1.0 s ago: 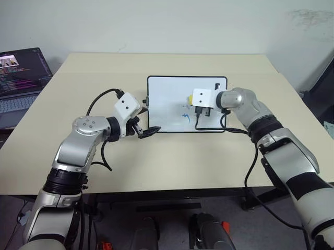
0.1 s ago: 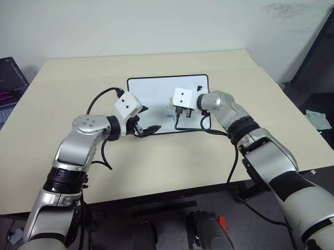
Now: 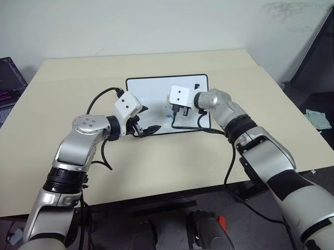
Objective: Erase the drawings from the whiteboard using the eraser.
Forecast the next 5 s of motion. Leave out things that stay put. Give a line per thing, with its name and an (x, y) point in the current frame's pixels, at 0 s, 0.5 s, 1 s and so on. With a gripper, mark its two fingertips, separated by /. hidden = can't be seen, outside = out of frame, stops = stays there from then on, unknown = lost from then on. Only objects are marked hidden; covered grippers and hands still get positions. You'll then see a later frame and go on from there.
yellow and black eraser: (174, 99) hidden (168, 104) (198, 107) (204, 99) (205, 98) (204, 99) (199, 104) (185, 114) (177, 117) (176, 116)
left gripper: (161, 127)/(148, 108) (161, 127)/(148, 108) (160, 128)/(148, 110) (160, 128)/(147, 110) (160, 129)/(148, 110) (159, 130)/(147, 112) (157, 132)/(145, 113) (157, 133)/(145, 114) (157, 135)/(146, 116) stops
right gripper: (173, 104)/(173, 95) (160, 106)/(160, 97) (166, 108)/(166, 99) (196, 111)/(197, 102) (201, 104)/(205, 94) (202, 102)/(207, 92) (202, 104)/(206, 94) (197, 109)/(200, 98) (183, 118)/(186, 108) (175, 122)/(177, 111) (175, 120)/(176, 111)

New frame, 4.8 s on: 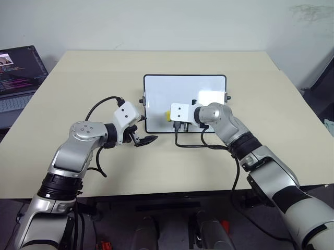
yellow and black eraser: (174, 116) (180, 115) (198, 116) (202, 118) (193, 118) hidden (188, 118) (209, 113) (242, 105) (272, 117) (274, 131)
right gripper: (172, 121)/(174, 111) (178, 119)/(180, 110) (196, 121)/(197, 111) (201, 122)/(202, 113) (184, 122)/(184, 112) (164, 120)/(164, 110) (187, 123)/(188, 114) (206, 117)/(211, 108) (235, 107)/(247, 100) (264, 115)/(277, 112) (267, 123)/(281, 123)

